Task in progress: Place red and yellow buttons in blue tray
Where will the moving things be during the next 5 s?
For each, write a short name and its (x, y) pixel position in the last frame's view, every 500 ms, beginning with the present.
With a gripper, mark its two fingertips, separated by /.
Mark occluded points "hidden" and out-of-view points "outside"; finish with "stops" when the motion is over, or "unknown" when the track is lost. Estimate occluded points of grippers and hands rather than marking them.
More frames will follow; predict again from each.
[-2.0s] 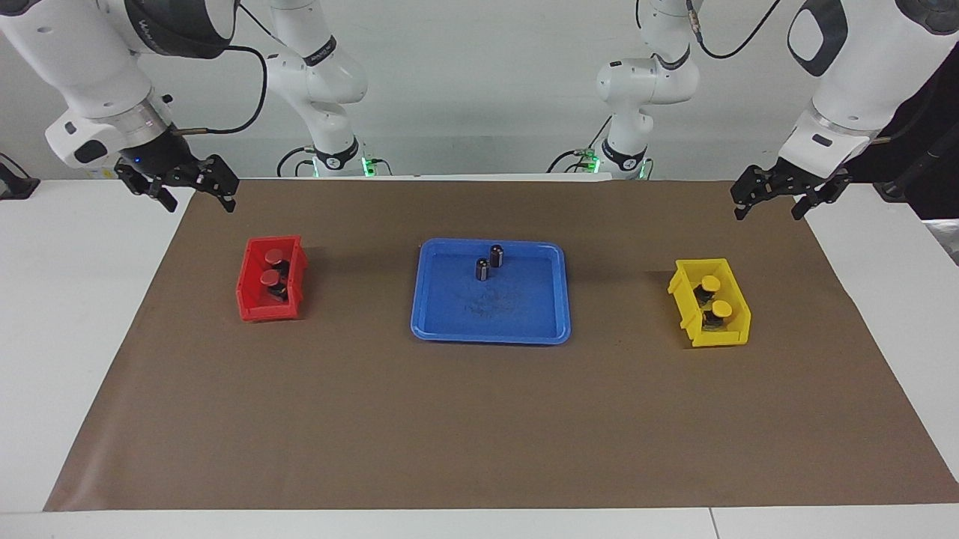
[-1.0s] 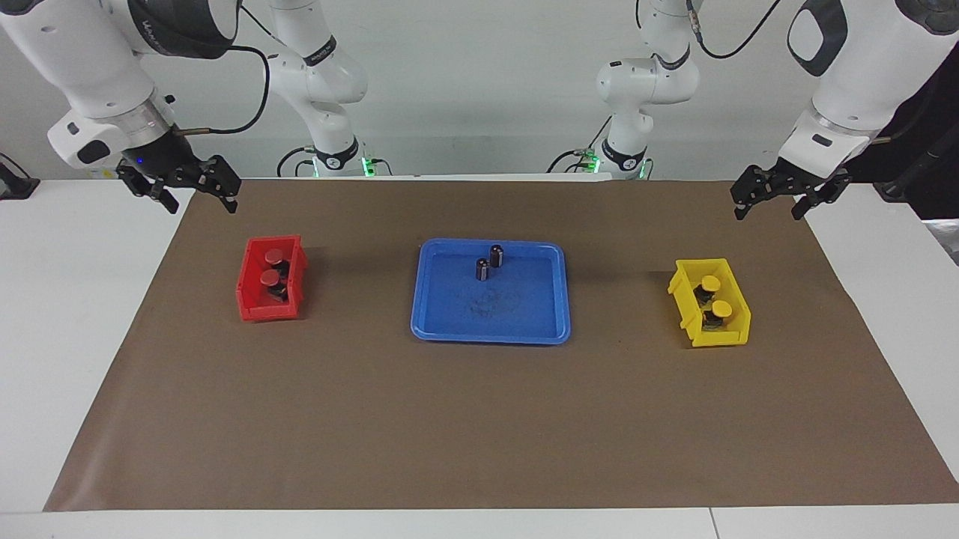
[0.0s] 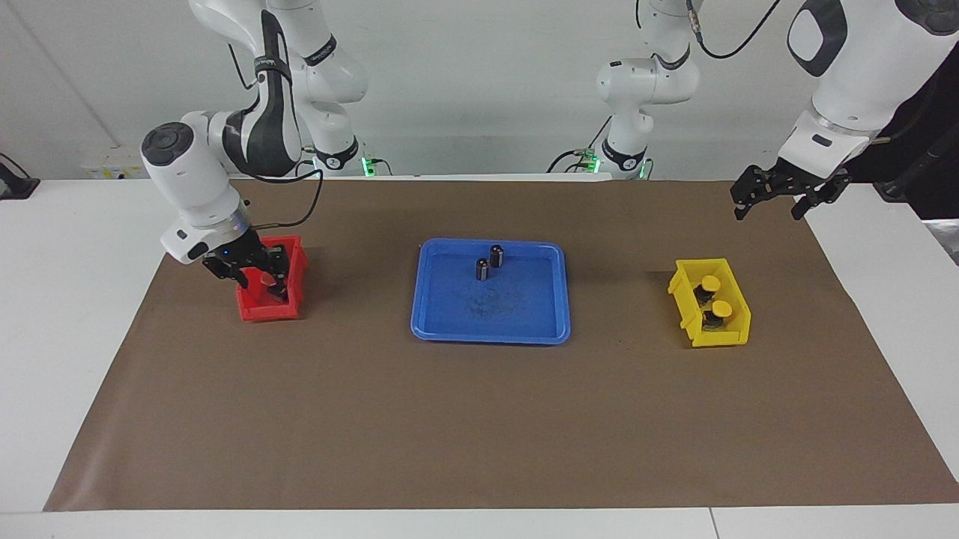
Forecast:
red push button: (274, 284) (274, 284) (274, 284) (274, 284) (274, 284) (275, 281) (318, 271) (465, 280) (494, 306) stops
yellow push button: (718, 314) (718, 314) (718, 314) (718, 314) (718, 314) (718, 314) (718, 314) (718, 314) (718, 315) (711, 313) (608, 289)
robot's left gripper: (743, 215)/(796, 215) (743, 215)/(796, 215) (743, 215)/(796, 215) (743, 215)/(796, 215) (750, 216)/(801, 214) (755, 231)/(799, 229) (734, 280)/(768, 278) (715, 309)/(746, 308) (709, 315)/(738, 314) (725, 314)/(744, 313) (590, 287)/(610, 286)
robot's right gripper: (247, 286)/(280, 283) (255, 288)/(285, 286) (255, 284)/(284, 282) (256, 284)/(285, 282) (260, 284)/(285, 283) (258, 278)/(276, 276) (310, 269)/(332, 267) (472, 286)/(491, 287) (486, 306)/(504, 307) (443, 309)/(488, 315) (303, 264)/(349, 264)

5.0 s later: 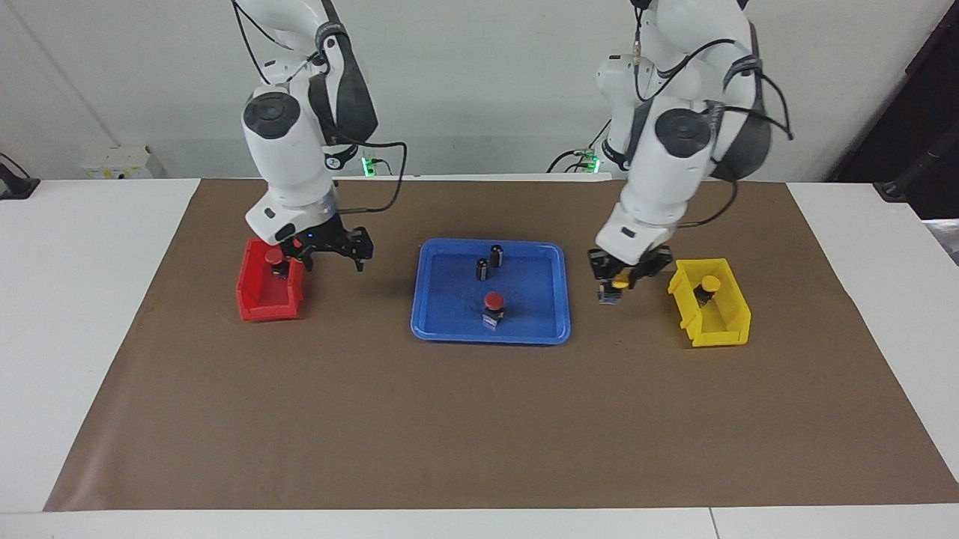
red push button: (277, 264) (277, 264) (277, 264) (277, 264) (277, 264) (277, 264) (281, 263) (326, 263) (434, 281) (443, 296) (447, 301)
yellow push button: (614, 287) (546, 301) (525, 302) stops
yellow push button: (706, 289) (706, 289) (706, 289) (706, 289) (706, 289) (706, 289) (706, 289) (706, 289) (707, 290) (690, 286) (605, 291)
robot's left gripper: (608, 287)/(628, 286) (538, 301)/(557, 300) (511, 303)/(536, 301) (564, 273)/(604, 269) (687, 285)/(732, 283) (714, 292)/(749, 290) (703, 287)/(733, 285) (698, 288)/(727, 287) (706, 290)/(724, 289) (730, 268)/(750, 266) (579, 288)/(598, 288)
robot's right gripper: (311, 268)/(357, 268) (247, 253)/(288, 250) (254, 258)/(286, 254) (256, 262)/(282, 259) (260, 262)/(286, 259) (264, 262)/(285, 260) (258, 260)/(276, 257) (312, 257)/(333, 255) (429, 277)/(449, 277) (440, 296)/(458, 296) (431, 300)/(455, 301)

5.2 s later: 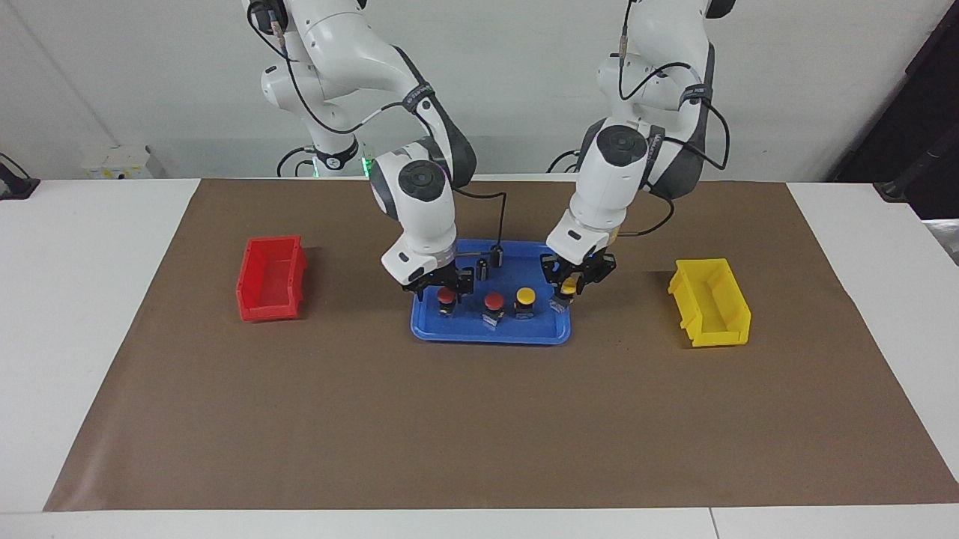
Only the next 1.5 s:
robot's right gripper: (422, 299)/(457, 301) (367, 272)/(414, 279) (277, 242)/(328, 249) (168, 209)/(222, 213)

